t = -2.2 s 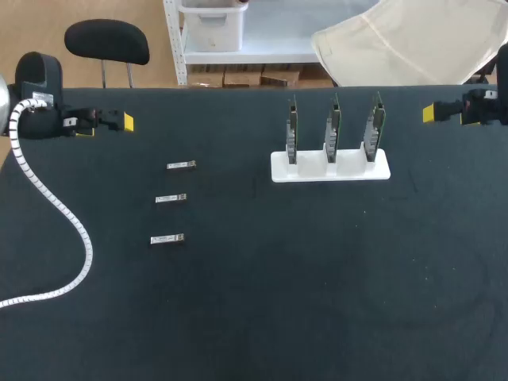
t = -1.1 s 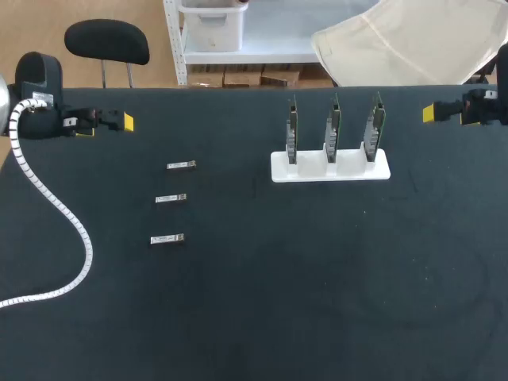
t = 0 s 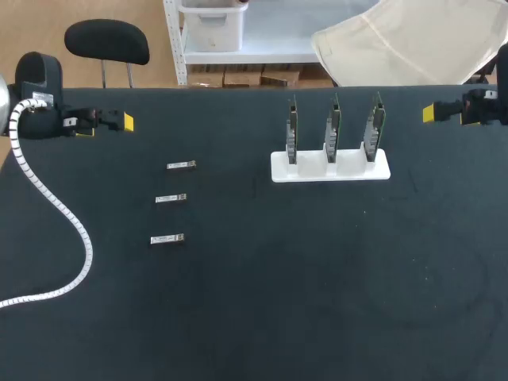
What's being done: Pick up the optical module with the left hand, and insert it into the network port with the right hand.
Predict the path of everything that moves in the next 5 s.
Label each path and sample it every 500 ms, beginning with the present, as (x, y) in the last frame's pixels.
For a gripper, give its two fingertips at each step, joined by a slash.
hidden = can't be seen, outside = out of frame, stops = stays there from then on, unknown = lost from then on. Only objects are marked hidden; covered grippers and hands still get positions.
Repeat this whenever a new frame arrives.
robot's left gripper: (93, 131)/(129, 126) (97, 120)/(130, 135) (99, 104)/(129, 130) (100, 99)/(129, 128) (118, 112)/(133, 146) (147, 124)/(151, 158) (153, 133)/(155, 167) (163, 139)/(164, 172) (164, 149)/(167, 181) (165, 152)/(170, 183) (167, 156)/(171, 186)

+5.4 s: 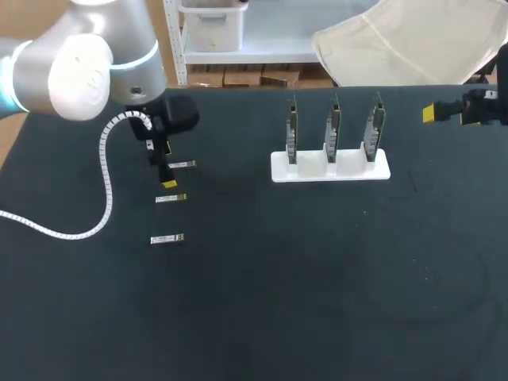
silver optical module: (181, 165) (181, 165) (181, 165) (181, 165) (183, 166) (188, 132) (187, 97) (195, 81) (215, 63) (237, 43) (246, 43)
robot's left gripper: (166, 154)/(170, 184) (171, 156)/(175, 185) (169, 157)/(173, 186) (169, 159)/(172, 183) (171, 170)/(172, 174) (177, 146)/(178, 150) (177, 94)/(178, 99) (175, 94)/(177, 99) (215, 64)/(216, 69) (227, 51)/(228, 56) (240, 54)/(242, 59)

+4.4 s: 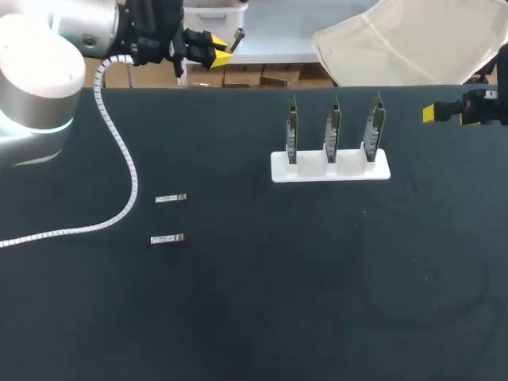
silver optical module: (235, 43) (243, 42) (259, 46) (277, 61) (285, 67) (290, 74) (294, 74) stops
robot's left gripper: (227, 51)/(228, 56) (236, 53)/(238, 58) (255, 58)/(256, 63) (275, 74)/(275, 79) (284, 77)/(284, 81) (289, 86)/(289, 90) (293, 87)/(293, 91) (294, 88)/(294, 92) (294, 91)/(294, 95) (296, 89)/(295, 93) (296, 87)/(295, 91)

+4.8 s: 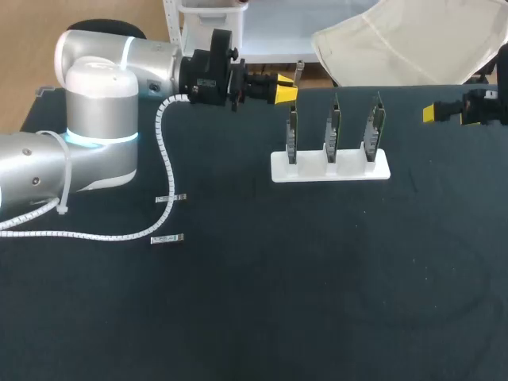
robot's right gripper: (427, 118)/(462, 120) (429, 114)/(463, 114) (410, 79)/(439, 64) (388, 73)/(408, 58) (391, 72)/(406, 59) (376, 78)/(383, 56) (356, 76)/(353, 48) (325, 77)/(319, 52) (312, 77)/(304, 54) (305, 77)/(299, 55) (298, 78)/(292, 55)

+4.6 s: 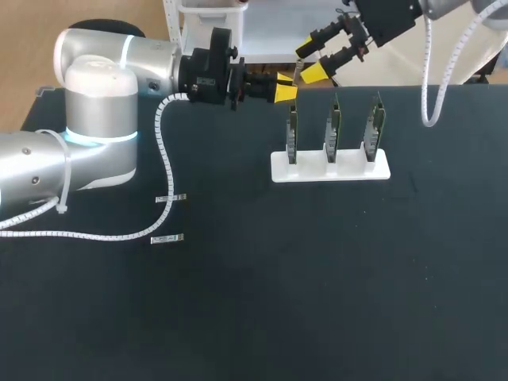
silver optical module: (297, 75) (297, 75) (297, 75) (297, 75) (297, 75) (297, 75) (299, 74) (304, 75) stops
robot's left gripper: (296, 87)/(295, 91) (296, 87)/(295, 91) (296, 87)/(295, 91) (296, 87)/(295, 91) (296, 87)/(295, 91) (296, 80)/(295, 98) (295, 75)/(294, 102) (279, 78)/(280, 107) (274, 96)/(277, 128) (255, 95)/(262, 127) (264, 96)/(269, 126)
robot's right gripper: (304, 77)/(298, 56) (297, 80)/(291, 56) (296, 79)/(291, 55) (296, 75)/(293, 59) (294, 70)/(293, 66) (295, 69)/(294, 65) (297, 68)/(297, 64) (303, 69)/(302, 64) (305, 71)/(305, 66) stops

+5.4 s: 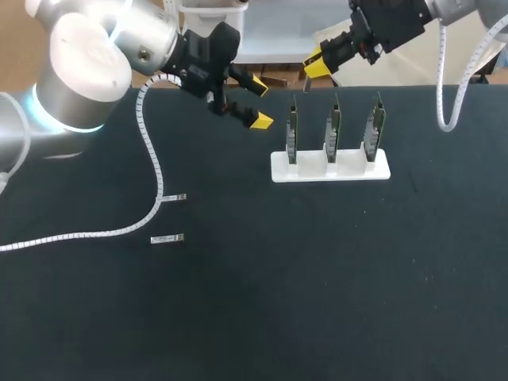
silver optical module: (309, 77) (302, 85) (296, 92) (294, 93) stops
robot's right gripper: (308, 71)/(307, 66) (302, 78)/(301, 73) (294, 87)/(293, 82) stops

